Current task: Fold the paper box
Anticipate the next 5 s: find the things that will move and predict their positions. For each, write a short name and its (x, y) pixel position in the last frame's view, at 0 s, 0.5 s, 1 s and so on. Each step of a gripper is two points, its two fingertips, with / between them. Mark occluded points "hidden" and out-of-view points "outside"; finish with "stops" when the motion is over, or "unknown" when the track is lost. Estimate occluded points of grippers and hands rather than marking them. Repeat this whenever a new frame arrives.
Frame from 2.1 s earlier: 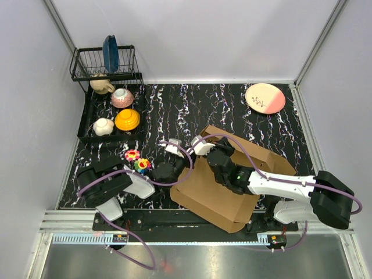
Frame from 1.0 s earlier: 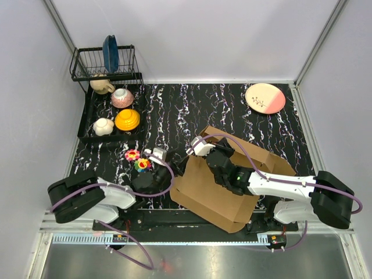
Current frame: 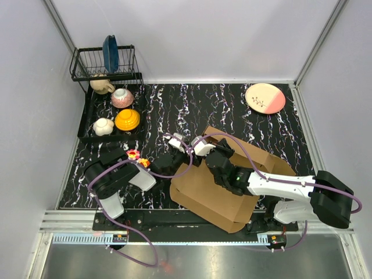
robot's left gripper: (189, 141)/(205, 148) (198, 140)/(212, 148) (206, 140)/(212, 144) (204, 139)/(212, 144) (206, 139)/(215, 145) (202, 138)/(211, 145) (203, 137)/(210, 145) (200, 140)/(206, 150) (202, 136)/(209, 144) (208, 137)/(212, 142) (209, 138)/(214, 143)

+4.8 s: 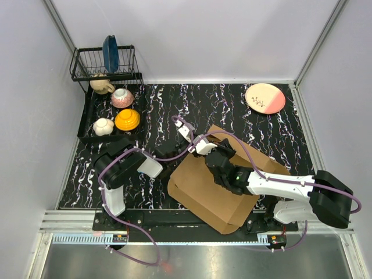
robot's left gripper: (209, 137)/(213, 142) (207, 139)/(211, 142) (203, 137)/(213, 144) (201, 138)/(212, 146) (201, 140)/(210, 147) (203, 140)/(212, 148) (204, 140)/(214, 148) (203, 140)/(214, 149) (201, 141)/(212, 150) (200, 143)/(211, 152) (193, 139)/(205, 148)
robot's right gripper: (225, 139)/(225, 139) (224, 140)/(224, 140) (224, 140)/(224, 140) (220, 140)/(220, 140) (216, 142)/(219, 140) (215, 146)/(224, 137) (214, 141)/(227, 131) (215, 138)/(229, 129) (224, 130)/(236, 124) (228, 129)/(240, 124) (227, 129)/(240, 124)

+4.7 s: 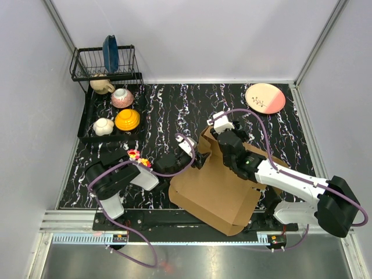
brown cardboard box: (224, 182) (224, 182) (224, 181) (220, 181) (216, 181) (213, 176) (208, 167) stops
robot's left gripper: (199, 142)/(210, 151) (191, 134)/(203, 143) (200, 133)/(210, 142) (205, 137)/(205, 137) (204, 138)/(204, 138) (191, 133)/(191, 133) (178, 125)/(178, 125) (178, 132)/(178, 132) (172, 134)/(172, 134) (172, 133)/(172, 133) (174, 132)/(174, 132)
robot's right gripper: (227, 129)/(240, 124) (227, 129)/(240, 124) (226, 129)/(238, 124) (224, 130)/(236, 125) (223, 130)/(236, 124) (218, 115)/(235, 109) (229, 118)/(249, 114) (245, 129)/(261, 130) (242, 153)/(252, 155) (243, 160)/(251, 163) (238, 154)/(246, 158)

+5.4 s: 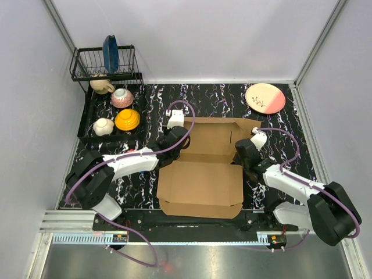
robot's right gripper: (237, 153)/(239, 154) (222, 152)/(229, 153) (243, 127)/(257, 131) (256, 139)/(267, 145) (254, 137)/(260, 140) (252, 139)/(252, 139) (240, 141)/(240, 141) (224, 145)/(229, 146) (229, 142)/(240, 142) (248, 134)/(256, 136) (252, 143)/(259, 146)

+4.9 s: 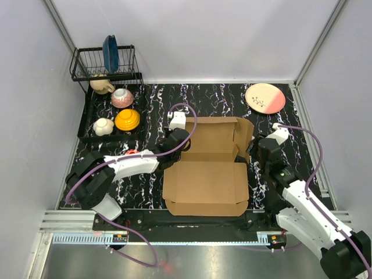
robot's left gripper: (176, 132)/(176, 132) (176, 132)/(176, 132) (176, 132)/(176, 132) (176, 132)/(176, 132) (176, 132)/(176, 132) (175, 132)/(175, 132) (176, 132)/(176, 132) (177, 134)/(177, 134) (175, 135)/(181, 136) (177, 142)/(178, 142) (175, 145)/(175, 145)
robot's right gripper: (251, 142)/(258, 145) (257, 136)/(264, 139) (247, 143)/(253, 145) (235, 141)/(244, 144) (229, 135)/(238, 137) (229, 131)/(236, 133) (233, 131)/(233, 132) (232, 139)/(235, 139) (235, 141)/(235, 141) (236, 141)/(236, 141) (231, 140)/(240, 141)

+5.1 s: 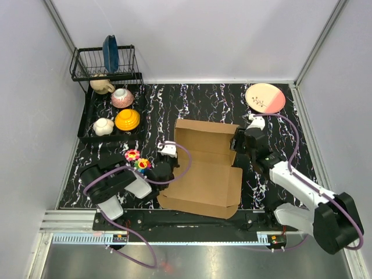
robot's left gripper: (175, 146)/(175, 146) (172, 148)/(172, 148) (172, 150)/(172, 150) (171, 153)/(181, 156) (162, 130)/(180, 131) (158, 122)/(172, 121) (172, 124)/(180, 124) (172, 129)/(180, 129) (172, 130)/(176, 130) stops
robot's right gripper: (231, 140)/(241, 141) (230, 138)/(243, 137) (224, 136)/(236, 138) (227, 136)/(236, 138) (227, 135)/(237, 136) (227, 134)/(237, 136) (226, 134)/(237, 136) (227, 135)/(238, 136) (227, 136)/(238, 137) (228, 136)/(239, 138) (231, 137)/(237, 138)

